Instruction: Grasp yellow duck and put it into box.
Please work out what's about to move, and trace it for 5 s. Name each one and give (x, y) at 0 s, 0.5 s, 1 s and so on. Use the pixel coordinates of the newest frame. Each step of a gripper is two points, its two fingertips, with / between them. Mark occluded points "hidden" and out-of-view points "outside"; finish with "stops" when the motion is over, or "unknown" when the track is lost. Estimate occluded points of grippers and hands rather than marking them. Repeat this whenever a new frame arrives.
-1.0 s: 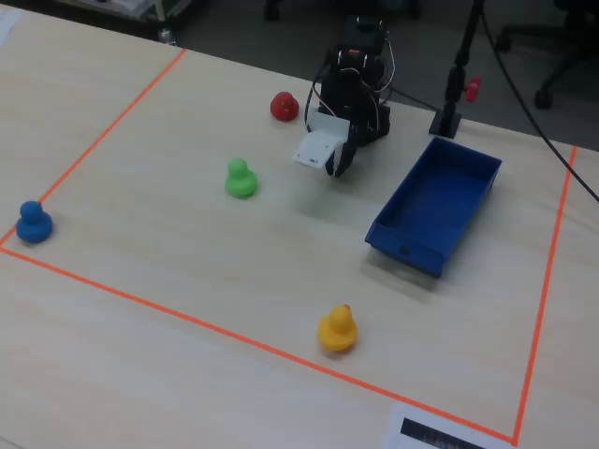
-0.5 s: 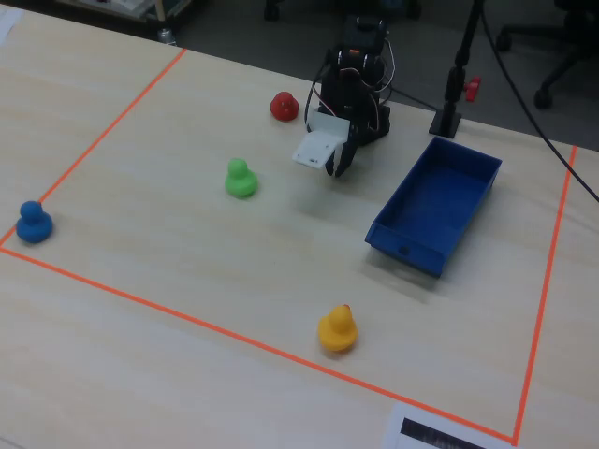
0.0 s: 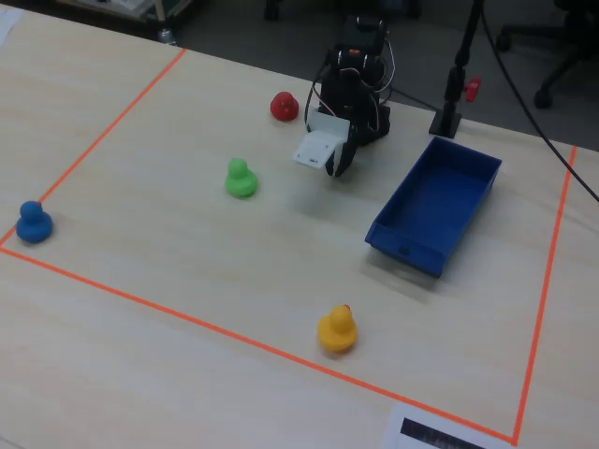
yellow rubber duck: (338, 329) (338, 329) (338, 329) (338, 329) (338, 329) (338, 329) (338, 329) (335, 329) (332, 328) (365, 287) (398, 247)
gripper: (333, 177)/(333, 177) (333, 177)/(333, 177) (333, 177)/(333, 177) (331, 177)/(331, 177) (328, 177)/(328, 177) (306, 183)/(340, 197) (334, 282)/(374, 301) (333, 315)/(372, 334) (319, 330)/(339, 339) (344, 222)/(349, 225) (425, 188)/(431, 192)

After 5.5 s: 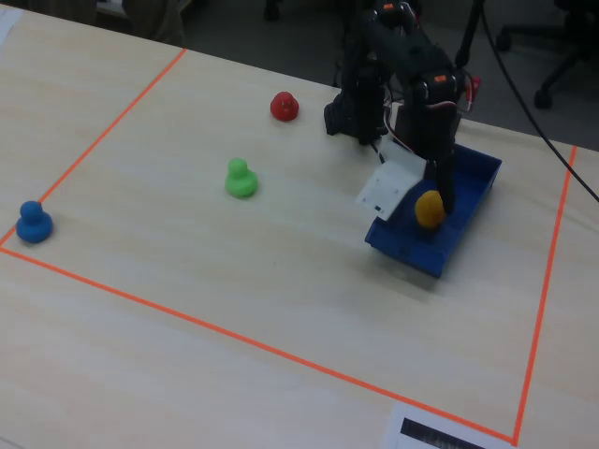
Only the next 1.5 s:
gripper: (411, 197)/(443, 216) (339, 167)/(340, 167) (331, 181)/(331, 181) (329, 177)/(329, 177)

